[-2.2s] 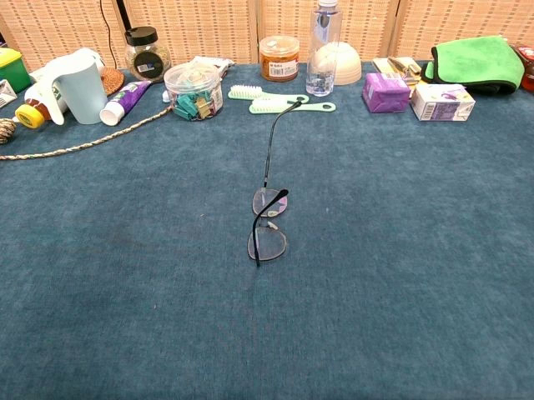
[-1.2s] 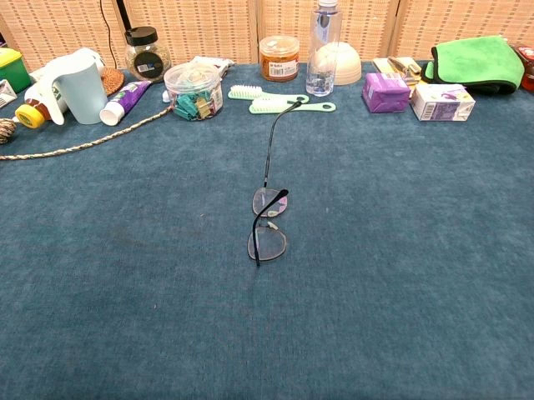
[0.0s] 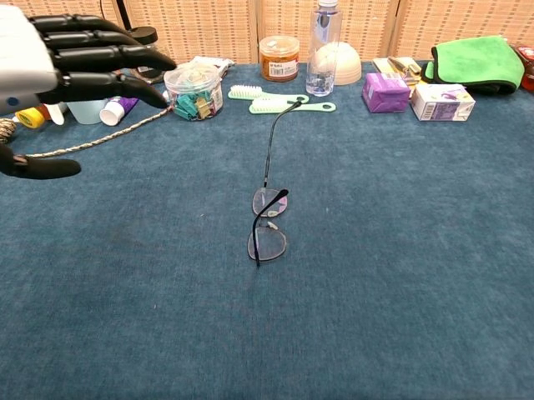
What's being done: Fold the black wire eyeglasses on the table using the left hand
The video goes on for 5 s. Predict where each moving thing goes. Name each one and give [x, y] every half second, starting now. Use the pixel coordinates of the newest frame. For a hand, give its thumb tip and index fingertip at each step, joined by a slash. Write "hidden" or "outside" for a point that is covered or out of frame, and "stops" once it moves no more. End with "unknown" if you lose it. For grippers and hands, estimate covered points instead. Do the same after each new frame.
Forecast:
black wire eyeglasses: [269, 205] [269, 205] [269, 205] [269, 205] [270, 206] [262, 202] [250, 196] [239, 198] [236, 202] stops
silver and black robot hand: [79, 168]/[166, 106] [134, 186]/[244, 136] [186, 210]/[306, 176] [221, 230]/[340, 208] [202, 227]/[306, 207] [168, 214]/[256, 185] [138, 201]/[214, 158] [95, 213]/[171, 164] [86, 224]/[168, 157] [121, 238]/[207, 163] [163, 243]/[251, 181]

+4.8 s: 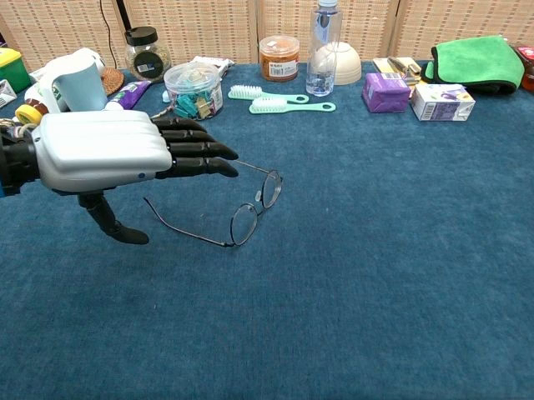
black wire eyeglasses: [236, 202] [236, 202] [236, 202] [236, 198] [228, 197] [228, 200] [228, 200] [228, 200] [234, 205] [247, 205] [252, 206]
silver and black robot hand: [148, 240]/[237, 175] [185, 247]/[273, 191] [208, 249]/[290, 193] [218, 243]/[274, 202] [221, 239]/[256, 210] [216, 235]/[271, 194] [192, 201]/[256, 146] [210, 233]/[287, 172] [246, 227]/[320, 168] [288, 204]/[349, 136] [259, 195]/[304, 143]

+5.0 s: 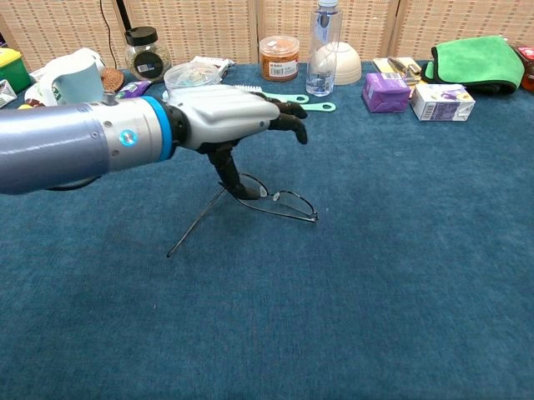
black wire eyeglasses: [252, 206] [251, 206] [250, 206] [250, 206] [250, 206] [254, 204] [267, 197] stops
silver and black robot hand: [259, 195]/[304, 143] [207, 203]/[240, 170] [181, 195]/[212, 161] [178, 218]/[208, 188] [210, 241]/[246, 206] [250, 246]/[291, 202] [260, 223]/[303, 167] [247, 216]/[295, 149] [211, 211]/[259, 149] [221, 221]/[267, 163] [230, 228]/[274, 173]

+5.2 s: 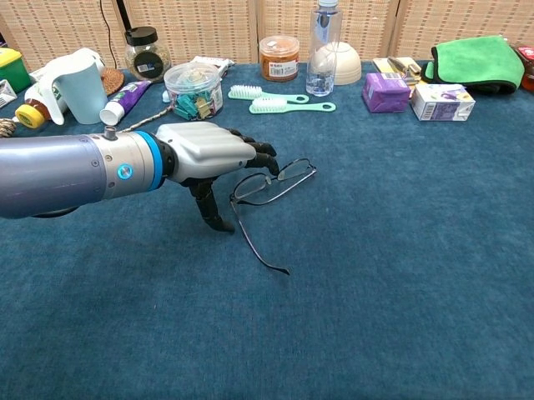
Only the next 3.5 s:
black wire eyeglasses: [269, 196] [264, 200] [257, 203] [251, 202] [240, 203] [228, 206] [222, 209] [219, 214]
silver and black robot hand: [234, 229]/[276, 175] [228, 231]/[268, 182] [221, 229]/[255, 189] [215, 226]/[244, 194] [208, 226]/[224, 203] [197, 224]/[205, 207] [166, 203]/[189, 165] [124, 173]/[171, 104]

